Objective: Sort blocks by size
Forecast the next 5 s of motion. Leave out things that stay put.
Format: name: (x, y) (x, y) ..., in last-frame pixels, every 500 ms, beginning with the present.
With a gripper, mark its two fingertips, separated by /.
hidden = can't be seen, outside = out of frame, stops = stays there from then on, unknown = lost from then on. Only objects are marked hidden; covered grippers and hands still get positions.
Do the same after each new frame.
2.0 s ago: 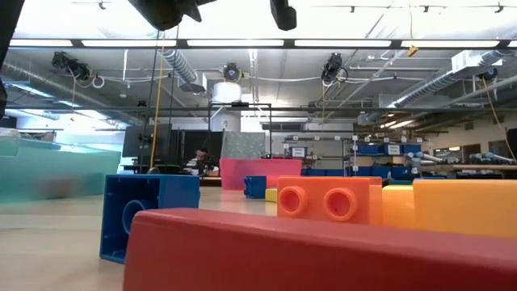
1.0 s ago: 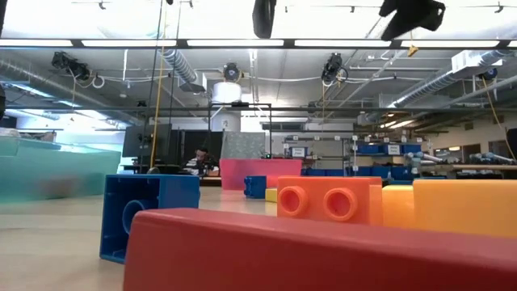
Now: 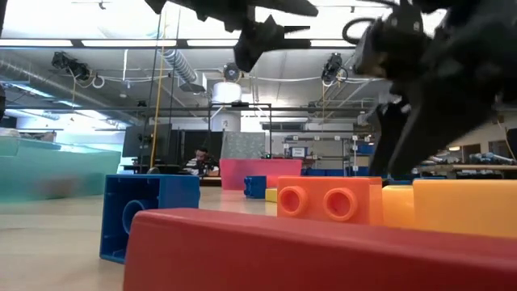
robot's left gripper: (310, 41)/(317, 12) (304, 52)/(311, 23) (318, 25)/outside outside outside outside outside outside outside outside outside
robot's right gripper: (391, 177)/(370, 180) (399, 212)/(391, 211) (406, 96)/(404, 104) outside/(365, 3) outside outside outside outside outside outside (355, 8)/(356, 33)

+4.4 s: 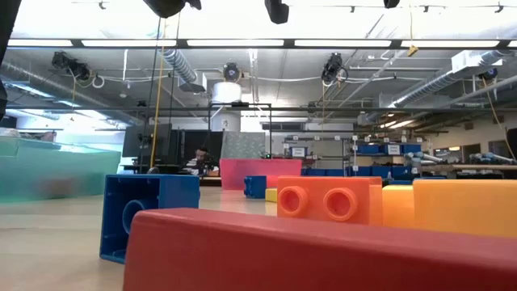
robot's left gripper: outside outside outside outside outside outside outside outside (224, 14)/outside (221, 65)/(219, 57) (194, 68)/(197, 61)
robot's right gripper: outside (355, 7)/(356, 32) (354, 9)/(355, 33) outside/(352, 24) outside/(349, 19) outside/(347, 21) (334, 9)/(340, 33) (336, 33)/(343, 54) (346, 47)/(358, 65) (376, 124)/(398, 125) (384, 169)/(409, 167)

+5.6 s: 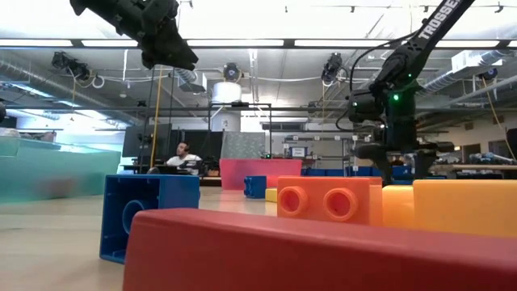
small blue block: (401, 188) (401, 188) (398, 185) (380, 159) (339, 99) (298, 39) (281, 11) (281, 8) (280, 7) (281, 8) (221, 30)
robot's left gripper: (194, 68)/(198, 61) (194, 68)/(198, 61) (195, 68)/(198, 61) (197, 66)/(200, 59) (208, 44)/(210, 37) (235, 25)/(235, 15) (269, 15)/(272, 10) (285, 5)/outside (286, 0)/outside (286, 1)/outside (256, 14)/(260, 11)
robot's right gripper: (390, 189)/(417, 188) (390, 192)/(413, 192) (392, 192)/(407, 192) (365, 159)/(378, 162) (304, 64)/(311, 75) (282, 20)/(283, 37) outside/(275, 15) outside/(274, 13) outside/(274, 13) outside/(275, 19) (281, 35)/(283, 60)

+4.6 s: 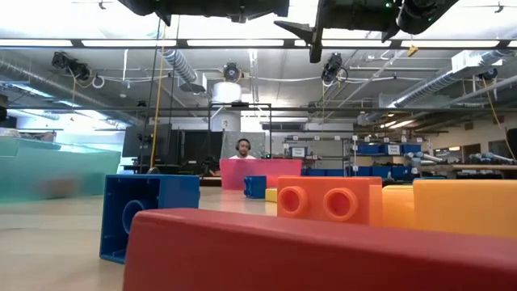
small blue block: (281, 8) (206, 36) (116, 80) hidden hidden hidden hidden hidden hidden hidden hidden
robot's left gripper: (286, 2)/outside (238, 23)/(243, 18) (110, 89)/(118, 82) (45, 144)/(59, 137) (51, 145)/(69, 140) (65, 145)/(85, 140) (121, 119)/(122, 119) (121, 145)/(121, 145) (112, 161)/(112, 161) (115, 169)/(115, 169) (119, 171)/(119, 171)
robot's right gripper: outside/(276, 22) (283, 45)/(287, 69) (290, 50)/(295, 78) (299, 27)/(302, 62) (305, 16)/(306, 55) (307, 14)/(307, 53) (291, 42)/(295, 71) (287, 61)/(294, 85) (286, 66)/(294, 88) stops

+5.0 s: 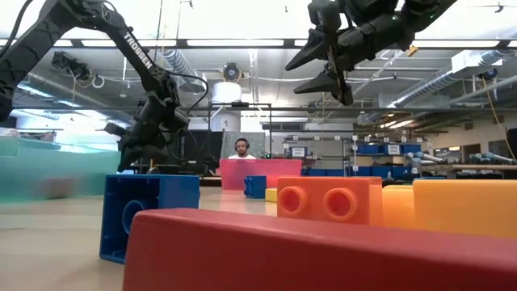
robot's left gripper: (119, 171)/(119, 171) (118, 171)/(118, 171) (129, 157)/(129, 157) (141, 166)/(141, 166) (129, 175)/(129, 175) (131, 174)/(131, 174) (128, 171)/(128, 171) (126, 172)/(126, 172) (121, 175)/(121, 175) (115, 184)/(115, 184) (122, 178)/(122, 178)

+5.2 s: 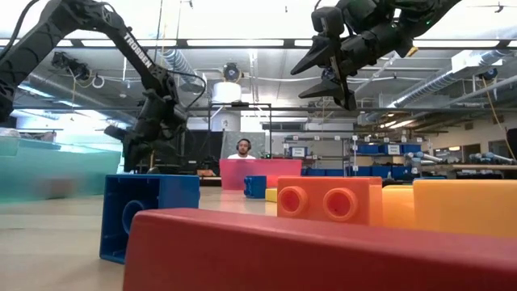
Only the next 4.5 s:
robot's left gripper: (126, 172)/(126, 172) (115, 151)/(115, 151) (117, 157)/(117, 157) (121, 160)/(121, 160) (138, 155)/(139, 155) (140, 111)/(142, 111) (134, 110)/(135, 109) (167, 124)/(171, 122) (168, 133)/(178, 131) (163, 136)/(154, 137)
robot's right gripper: (292, 72)/(299, 95) (292, 70)/(299, 93) (292, 69)/(298, 92) (289, 67)/(295, 89) (288, 66)/(294, 88) (304, 59)/(307, 77) (337, 61)/(339, 77) (343, 70)/(346, 88) (334, 59)/(338, 78) (326, 55)/(333, 72)

